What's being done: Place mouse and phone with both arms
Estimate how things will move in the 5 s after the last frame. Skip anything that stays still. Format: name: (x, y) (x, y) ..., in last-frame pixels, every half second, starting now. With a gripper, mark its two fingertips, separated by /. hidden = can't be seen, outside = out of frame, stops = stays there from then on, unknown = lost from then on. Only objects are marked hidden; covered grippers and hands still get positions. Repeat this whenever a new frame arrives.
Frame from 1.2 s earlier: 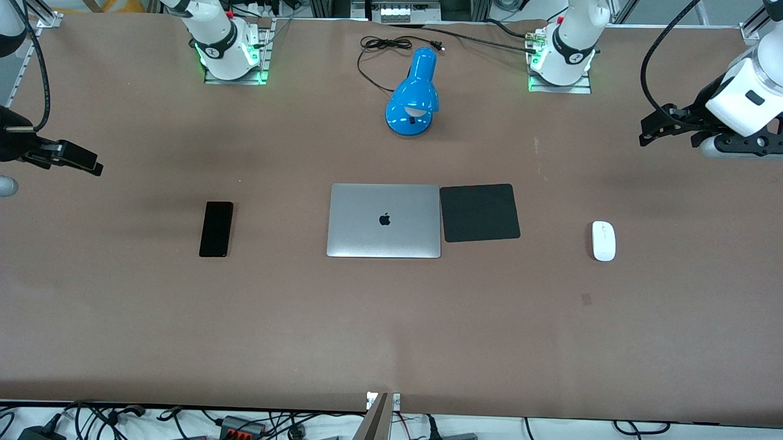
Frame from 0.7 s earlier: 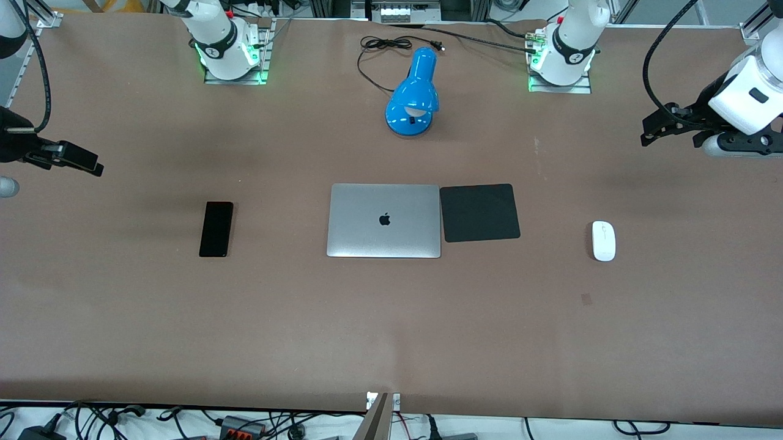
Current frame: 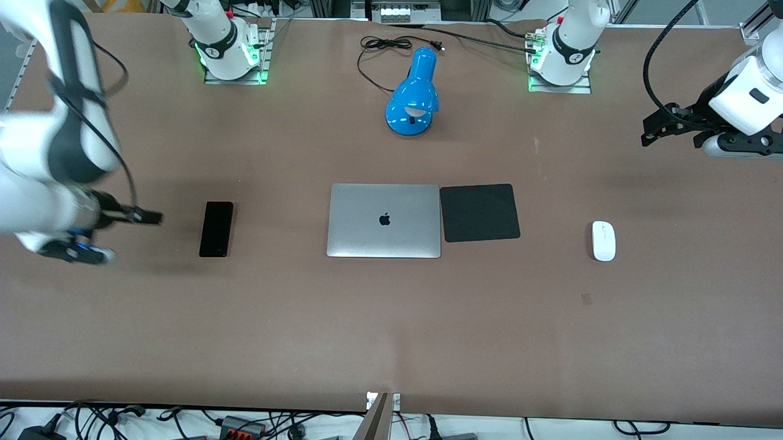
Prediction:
black phone: (217, 229) (217, 229) (217, 229) (217, 229) (217, 229) (229, 229) (269, 226) (291, 223) stops
white mouse: (603, 241) (603, 241) (603, 241) (603, 241) (603, 241) (603, 241) (603, 241) (603, 241) (603, 241) (603, 241) (566, 225)
robot's left gripper: (645, 142)/(692, 143) (644, 143)/(692, 145) (644, 143)/(691, 145) (644, 150)/(690, 152) (628, 161)/(672, 163) (613, 218)/(650, 219) (601, 240)/(633, 241) (597, 240)/(629, 244) (588, 240)/(618, 243) (590, 240)/(611, 242) (569, 225)/(591, 228)
robot's right gripper: (122, 210)/(159, 216) (192, 223)/(223, 229) (196, 222)/(226, 227) (198, 221)/(228, 226) (202, 221)/(231, 227) (207, 223)/(232, 227) (264, 219)/(289, 221) (281, 218)/(306, 220) (269, 236)/(300, 240) (180, 230)/(214, 240) (93, 170)/(135, 178)

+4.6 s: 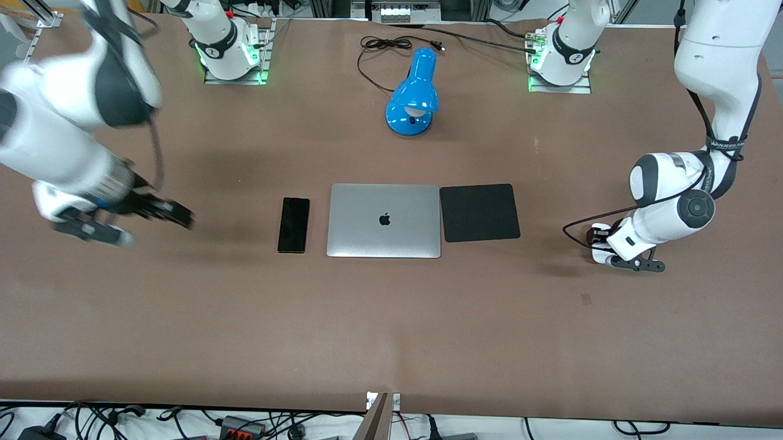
white mouse: (603, 241) (554, 220) (521, 210) (497, 208) (474, 205) (477, 211) (480, 215) stops
robot's left gripper: (590, 241)/(611, 244) (551, 221)/(573, 223) (498, 209)/(518, 208) (480, 208)/(500, 206) (462, 207)/(482, 204) (468, 212)/(487, 210) (468, 218)/(493, 214) (475, 218)/(507, 214) (537, 218)/(578, 226) (610, 168)/(655, 175) (650, 142)/(699, 145)
robot's right gripper: (151, 215)/(188, 224) (90, 176)/(132, 184) (100, 191)/(141, 196) (72, 198)/(114, 204) (66, 179)/(111, 184) (71, 150)/(115, 156) (64, 162)/(108, 169) stops

